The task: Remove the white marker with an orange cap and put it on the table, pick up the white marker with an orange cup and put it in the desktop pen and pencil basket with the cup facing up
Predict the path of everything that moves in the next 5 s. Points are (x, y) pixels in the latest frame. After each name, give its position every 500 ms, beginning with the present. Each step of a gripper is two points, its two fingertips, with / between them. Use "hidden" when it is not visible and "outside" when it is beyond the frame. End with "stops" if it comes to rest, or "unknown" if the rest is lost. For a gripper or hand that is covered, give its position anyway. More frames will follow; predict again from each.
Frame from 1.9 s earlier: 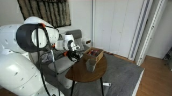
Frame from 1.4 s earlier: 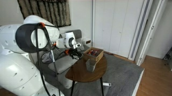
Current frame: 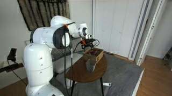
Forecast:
white marker with orange cap: (91, 53) (91, 53) (91, 53) (91, 53) (91, 54) (91, 53) (90, 49) (91, 50) (86, 51) (81, 57) (80, 64)
gripper: (92, 50)/(85, 51) (93, 51)/(86, 53) (93, 53)/(87, 54) (94, 54)/(89, 54) (92, 55)/(91, 56) (92, 54)/(91, 54) (91, 50)/(90, 50) (91, 51)/(90, 51) (87, 52)/(85, 52) (81, 57)/(80, 57) (81, 64)/(80, 65)

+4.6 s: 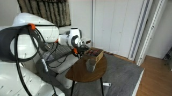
white marker with orange cap: (80, 58) (80, 65) (81, 68) (81, 68) (81, 68) (81, 68) (81, 68) (82, 68) (82, 65) (83, 57) (87, 55)
gripper: (80, 58)/(79, 59) (81, 65)/(80, 66) (82, 65)/(79, 66) (83, 64)/(75, 65) (84, 63)/(76, 65) (84, 63)/(77, 65) (83, 65)/(79, 66) (81, 66)/(80, 66) (82, 63)/(81, 63) (82, 54)/(81, 54) (88, 49)/(86, 50)

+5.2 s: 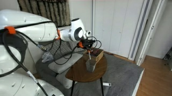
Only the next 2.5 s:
white marker with orange cap: (89, 55) (91, 58) (91, 62) (91, 65) stops
gripper: (90, 50)/(88, 51) (91, 54)/(90, 54) (91, 56)/(90, 56) (92, 56)/(89, 57) (93, 54)/(86, 55) (90, 53)/(83, 54)

